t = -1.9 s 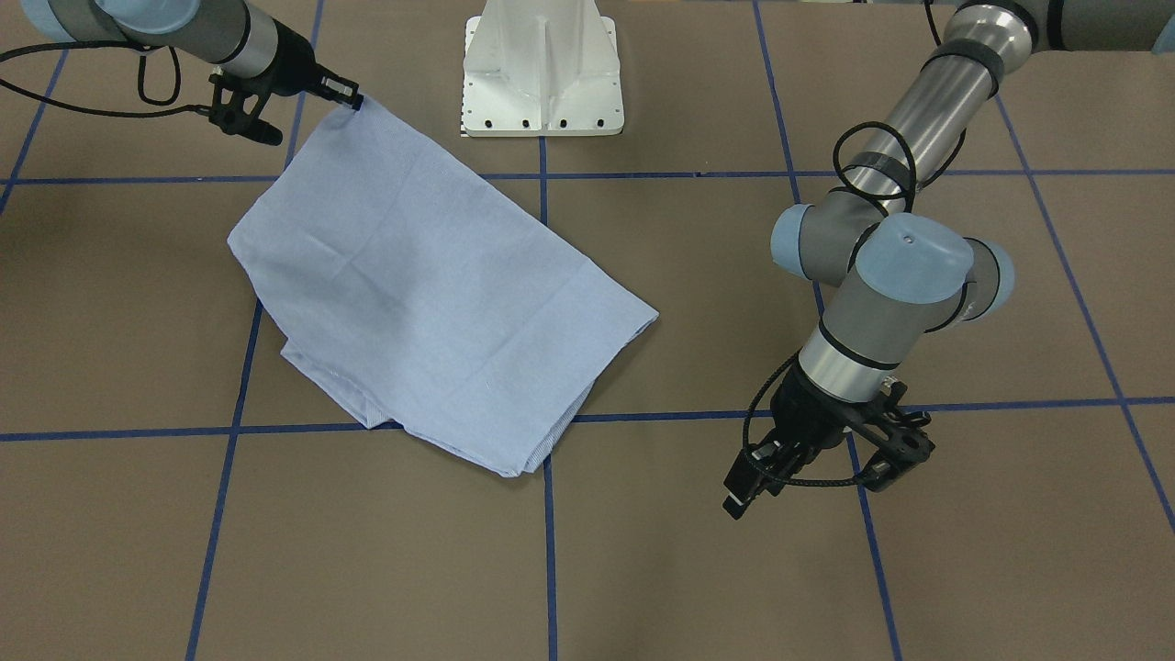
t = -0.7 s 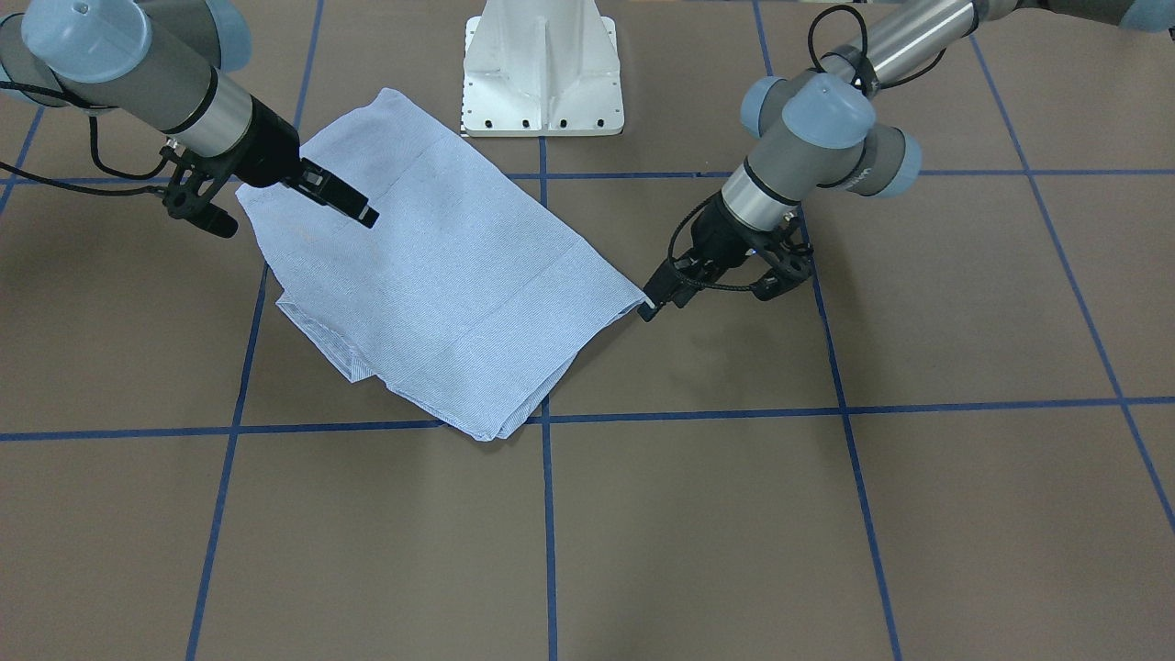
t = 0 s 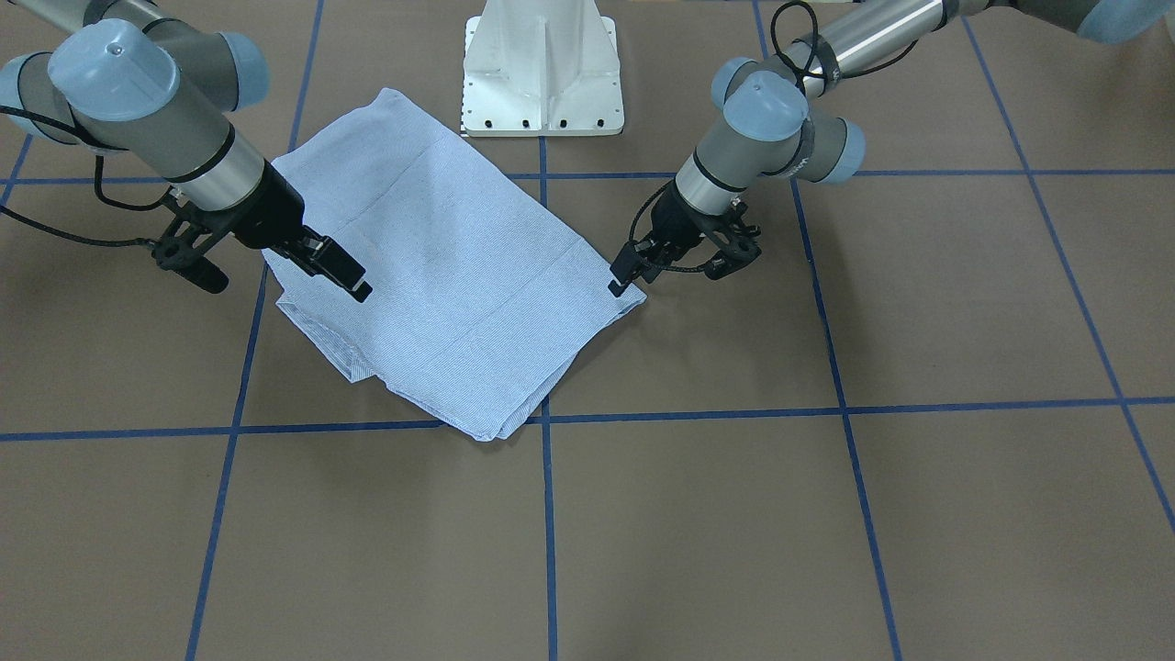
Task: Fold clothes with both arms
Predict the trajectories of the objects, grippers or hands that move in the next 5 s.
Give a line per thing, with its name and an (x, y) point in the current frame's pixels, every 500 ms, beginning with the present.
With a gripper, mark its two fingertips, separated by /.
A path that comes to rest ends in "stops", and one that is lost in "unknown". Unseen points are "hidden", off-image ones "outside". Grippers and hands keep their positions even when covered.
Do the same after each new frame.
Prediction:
light blue striped shirt: (431, 272) (431, 272) (438, 277) (463, 296) (488, 315) (516, 354) (546, 401) stops
robot's left gripper: (643, 283)/(613, 295) (640, 283)/(612, 294) (637, 289)/(611, 300) (625, 297)/(622, 298) (656, 345)/(656, 345) (694, 494)/(694, 494) (697, 548)/(695, 549) (719, 556)/(681, 570) (723, 558)/(684, 572) (724, 556)/(686, 571) (730, 553)/(692, 568)
robot's right gripper: (367, 297)/(321, 274) (366, 299)/(321, 276) (367, 301)/(321, 277) (370, 301)/(324, 277) (373, 302)/(328, 278) (380, 298)/(334, 275) (419, 279)/(372, 260) (459, 264)/(416, 245) (459, 251)/(421, 228) (459, 249)/(429, 228) (458, 242)/(442, 231)

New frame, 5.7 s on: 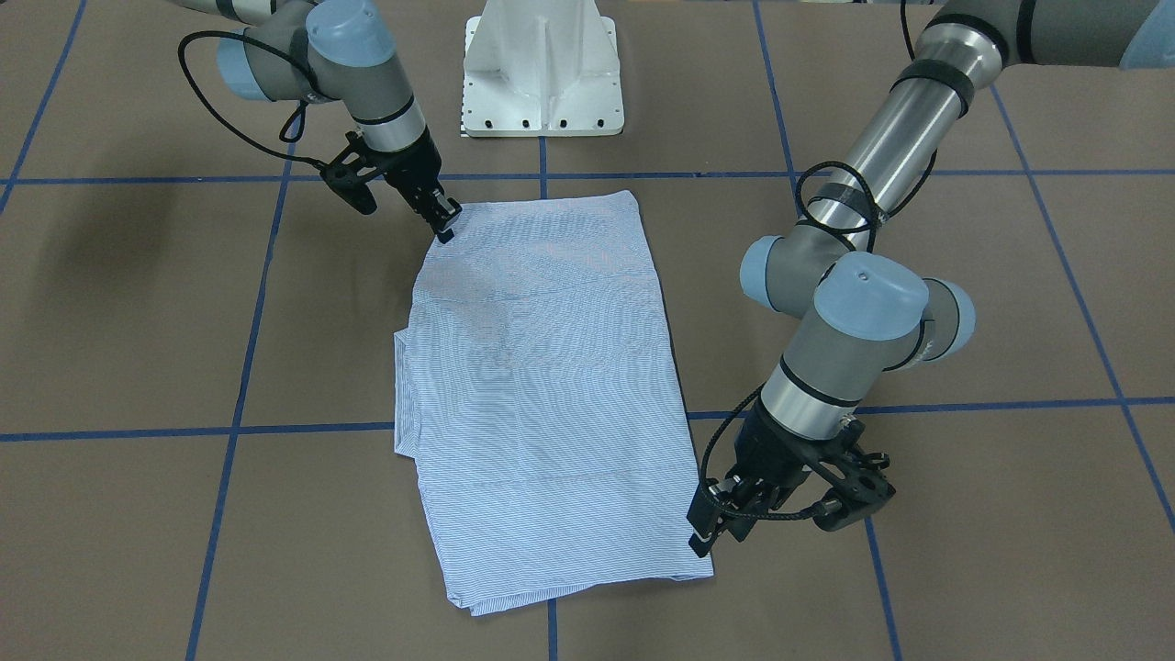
light blue striped shirt: (547, 402) (547, 402) (547, 402) (547, 402) (547, 402) (547, 402) (547, 401) (547, 401) (547, 407) (549, 438) (553, 475)
robot's left gripper: (733, 538)/(696, 552) (727, 463)/(695, 475) (683, 311)/(654, 322) (664, 248)/(638, 258) (652, 222)/(626, 233) (640, 212)/(617, 222) (631, 211)/(620, 216) (617, 203)/(617, 204) (633, 235)/(632, 235) (671, 335)/(670, 335) (705, 446)/(705, 447)
robot's right gripper: (448, 242)/(447, 241) (445, 235)/(445, 235) (444, 231)/(444, 231) (445, 231)/(444, 230) (445, 231)/(444, 230) (445, 231)/(444, 230) (446, 230)/(445, 230) (446, 226)/(445, 225) (427, 239)/(426, 238) (423, 311)/(422, 310) (437, 430)/(436, 429)

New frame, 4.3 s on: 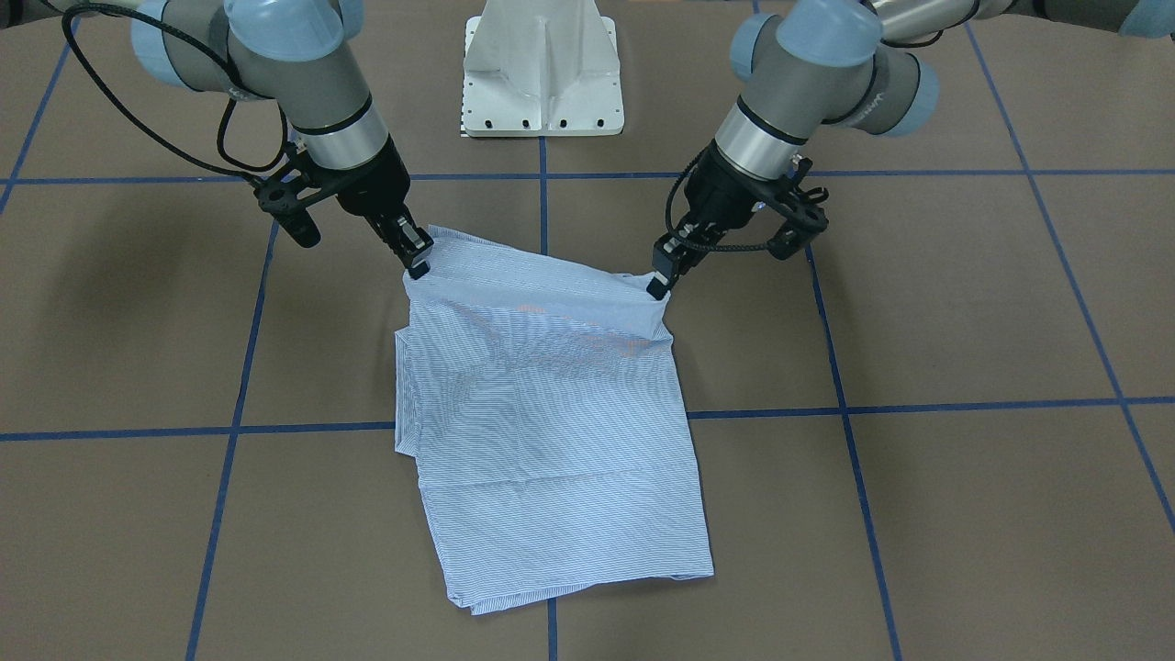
light blue striped shirt: (547, 424) (551, 461) (555, 498) (553, 515) (549, 524) stops
robot's left gripper: (654, 294)/(654, 294) (694, 405)/(693, 405) (701, 495)/(701, 495) (691, 542)/(691, 543) (691, 562)/(691, 563) (699, 565)/(686, 576) (743, 567)/(706, 595) (833, 510)/(800, 530) (901, 465)/(867, 473) (923, 469)/(888, 475) (924, 471)/(889, 477)
robot's right gripper: (421, 275)/(420, 274) (434, 388)/(433, 387) (439, 468)/(438, 467) (424, 504)/(423, 503) (419, 519)/(418, 518) (426, 543)/(412, 530) (446, 576)/(387, 524) (482, 536)/(419, 493) (504, 513)/(435, 486) (504, 521)/(439, 500) (493, 533)/(439, 515)

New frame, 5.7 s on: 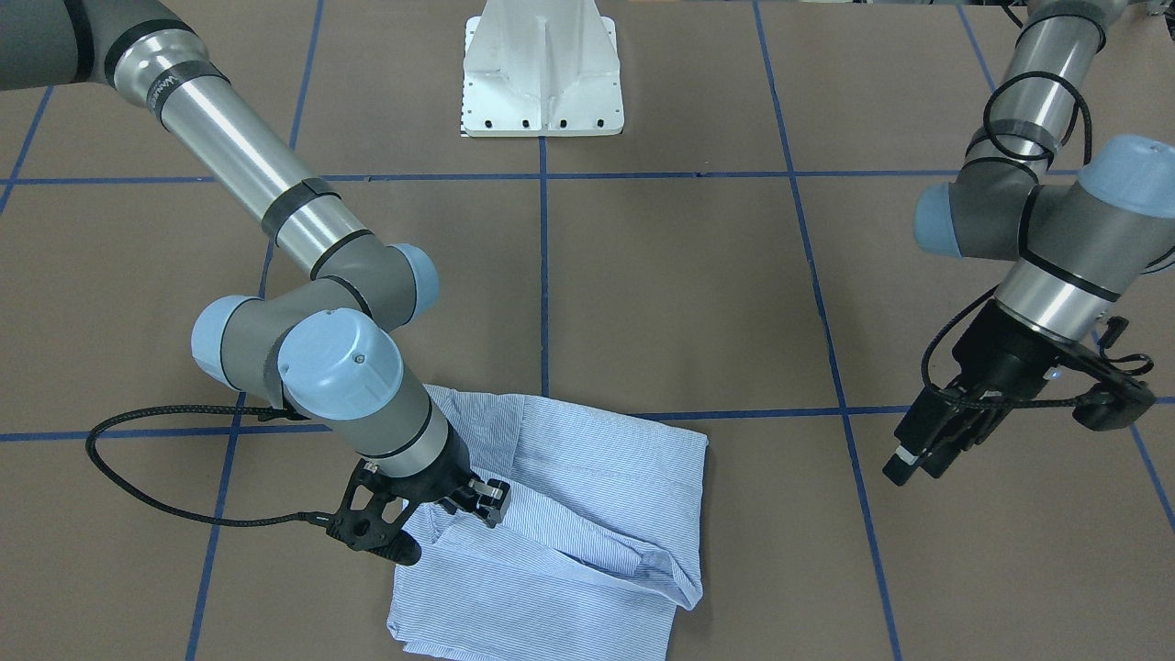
light blue striped shirt: (547, 529) (547, 528) (541, 530) (518, 540) (495, 550) (484, 553) (477, 554) stops
robot's right gripper: (496, 519)/(460, 508) (479, 507)/(478, 506) (460, 522)/(460, 521) (431, 579)/(431, 579) (380, 623)/(379, 623) (362, 648)/(343, 643) (399, 658)/(325, 640) (421, 588)/(376, 577) (397, 568)/(397, 568) (346, 638)/(346, 638) outside

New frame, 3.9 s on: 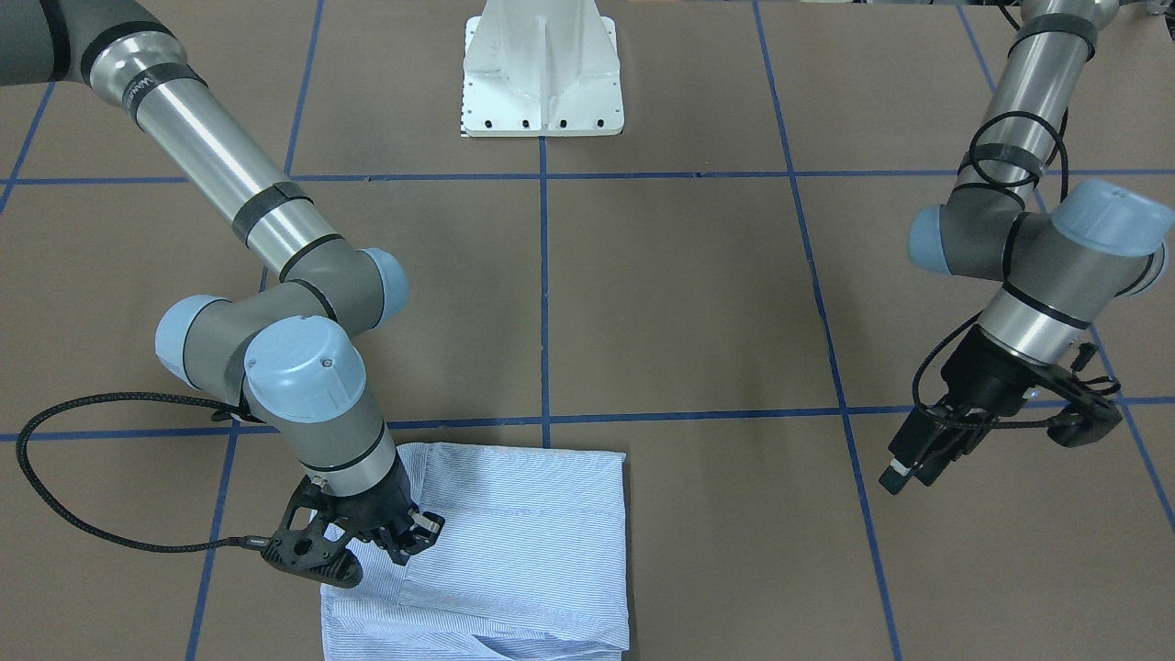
robot's left gripper: (920, 483)/(887, 489) (919, 482)/(887, 488) (923, 480)/(891, 486) (910, 470)/(877, 474) (919, 436)/(888, 436) (1015, 380)/(978, 369) (1105, 345)/(1059, 329) (1167, 323)/(1109, 305) outside/(1146, 279) outside/(1150, 245) outside
robot's right gripper: (407, 560)/(404, 559) (358, 623)/(358, 623) outside outside (198, 575)/(198, 575) (57, 491)/(57, 491) outside outside outside stops

